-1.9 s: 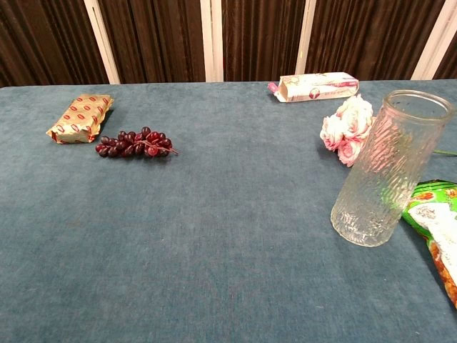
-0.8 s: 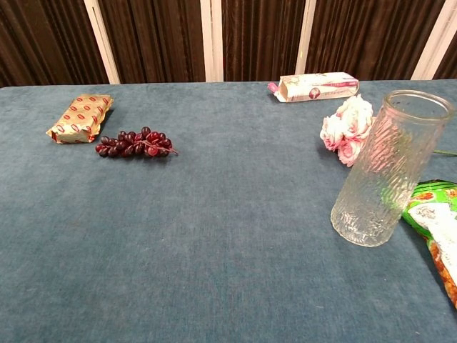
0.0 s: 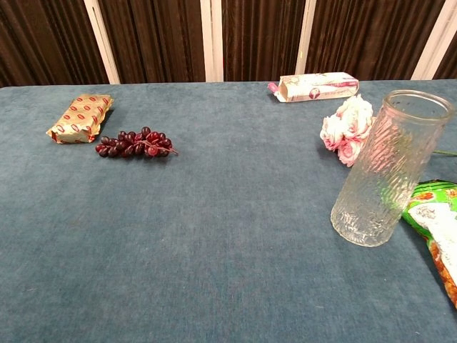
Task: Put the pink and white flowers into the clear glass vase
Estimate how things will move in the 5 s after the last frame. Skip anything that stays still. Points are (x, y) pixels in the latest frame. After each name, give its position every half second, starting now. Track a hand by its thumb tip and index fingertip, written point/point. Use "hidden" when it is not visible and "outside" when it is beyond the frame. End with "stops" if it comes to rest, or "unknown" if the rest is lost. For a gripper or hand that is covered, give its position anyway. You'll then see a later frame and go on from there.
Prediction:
pink and white flower bouquet: (378, 134) (378, 134) (378, 134) (379, 135) (383, 132) (414, 84) hidden hidden hidden hidden (456, 43)
black and white robot hand: outside (426, 164)/(400, 117) (403, 149)/(372, 113) (396, 150)/(372, 121) (392, 142)/(375, 119) (412, 96)/(418, 65) outside outside outside outside outside

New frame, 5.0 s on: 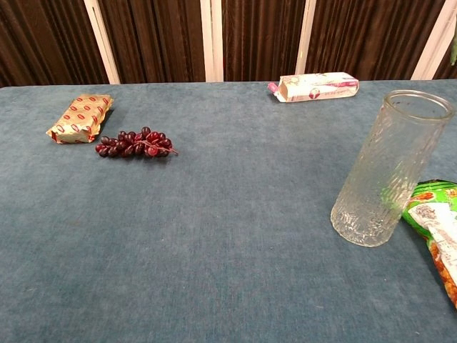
pink and white flower bouquet: (456, 43) (451, 36) (441, 32) (436, 36) (435, 42) (431, 57) (416, 66) (408, 72) (420, 80) (418, 85) (418, 85)

